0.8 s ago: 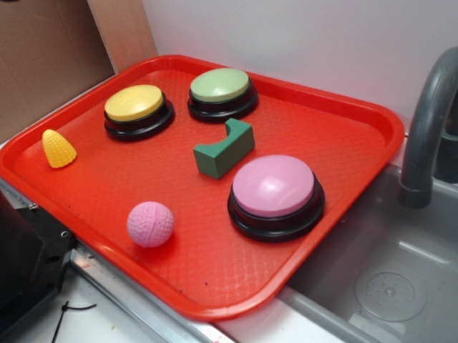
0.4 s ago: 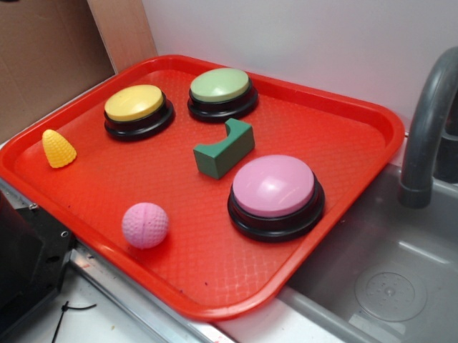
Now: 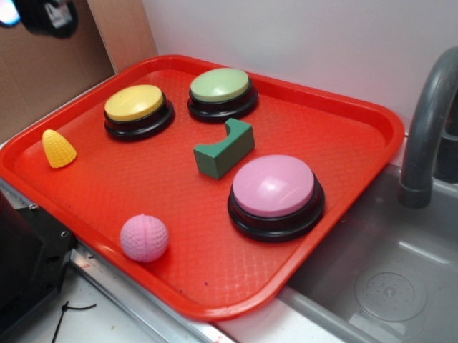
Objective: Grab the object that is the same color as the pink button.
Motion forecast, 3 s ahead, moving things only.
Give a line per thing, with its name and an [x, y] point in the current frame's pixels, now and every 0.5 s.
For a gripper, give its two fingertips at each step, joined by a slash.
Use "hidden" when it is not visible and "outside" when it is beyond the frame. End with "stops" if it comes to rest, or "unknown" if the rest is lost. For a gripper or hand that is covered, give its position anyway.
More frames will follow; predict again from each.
pink dimpled ball: [144, 238] [144, 233] [144, 229] [143, 229] [138, 234] [127, 185] [120, 156]
robot's right gripper: [31, 27]/[72, 37] [109, 103]/[155, 114] [141, 176]/[186, 196] [152, 227]/[195, 254] [147, 247]/[186, 275] [137, 238]/[164, 255] [121, 109]/[150, 114]

